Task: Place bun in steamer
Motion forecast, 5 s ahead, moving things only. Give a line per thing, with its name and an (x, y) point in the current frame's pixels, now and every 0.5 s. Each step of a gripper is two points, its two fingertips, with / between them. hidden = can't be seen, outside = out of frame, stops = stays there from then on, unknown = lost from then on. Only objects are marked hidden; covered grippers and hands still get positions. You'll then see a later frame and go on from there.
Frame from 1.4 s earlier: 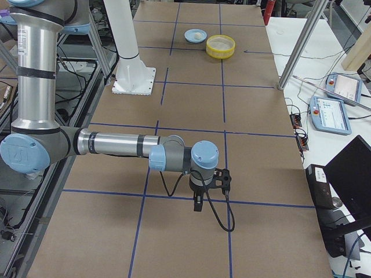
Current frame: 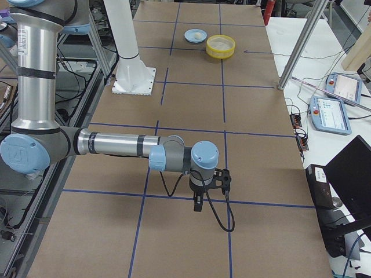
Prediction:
robot's left gripper: outside (207, 1)/(206, 5) (200, 13)/(200, 17) (196, 24)/(195, 29) (196, 30)/(195, 36) (197, 33)/(197, 39) (198, 35)/(197, 40) (197, 35)/(196, 40) (197, 37)/(197, 40) (197, 39)/(197, 39) (197, 35)/(197, 36)

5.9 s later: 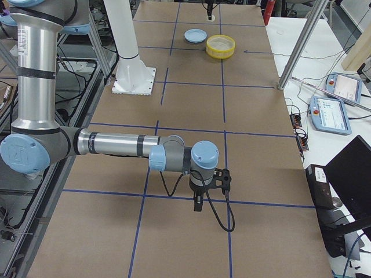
white bun: (210, 18) (215, 25) (220, 33) (220, 38) (220, 43) stops
robot's left gripper: (211, 21)/(211, 22) (217, 26)/(217, 27) (219, 36)/(218, 38) (219, 42)/(219, 43) (219, 45)/(218, 46) (219, 45)/(218, 48) (220, 39)/(218, 45) (219, 24)/(217, 30) (218, 6)/(215, 12) outside/(211, 2) outside/(203, 0)

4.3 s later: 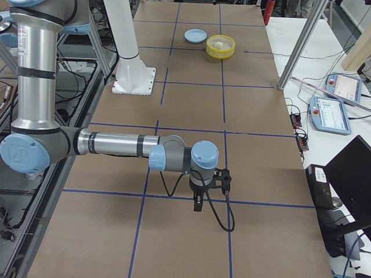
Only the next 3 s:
robot's left gripper: outside/(213, 5) outside outside/(200, 1) stops

